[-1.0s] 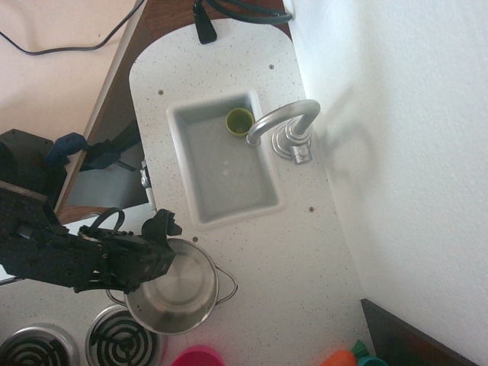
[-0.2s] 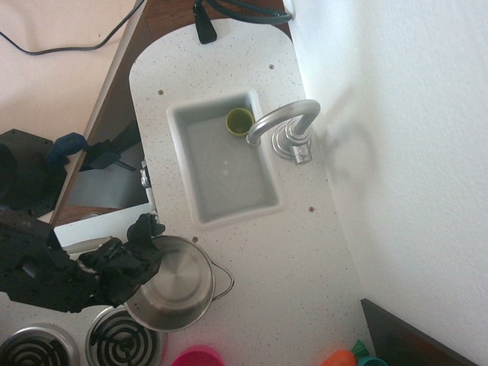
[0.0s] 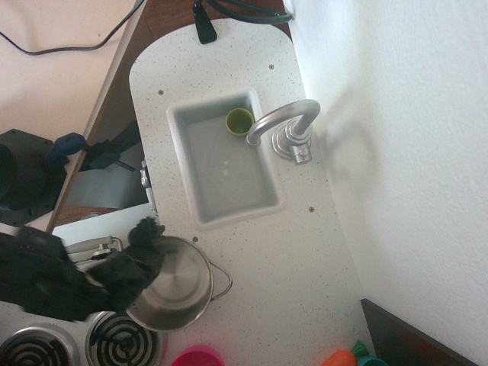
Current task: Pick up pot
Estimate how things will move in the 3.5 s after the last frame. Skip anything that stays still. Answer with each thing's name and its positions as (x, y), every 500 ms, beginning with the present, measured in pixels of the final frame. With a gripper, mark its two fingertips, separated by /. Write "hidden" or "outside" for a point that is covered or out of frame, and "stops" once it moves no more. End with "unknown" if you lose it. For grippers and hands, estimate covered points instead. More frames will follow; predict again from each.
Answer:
steel pot: (166, 284) (160, 286) (146, 287) (156, 305) (166, 323) (176, 337) (188, 335) (198, 332)
black robot gripper: (137, 290)/(124, 300) (161, 299)/(148, 303) (148, 297)/(136, 300) (157, 312)/(143, 314) (166, 327)/(151, 328) (174, 339)/(157, 339) outside outside

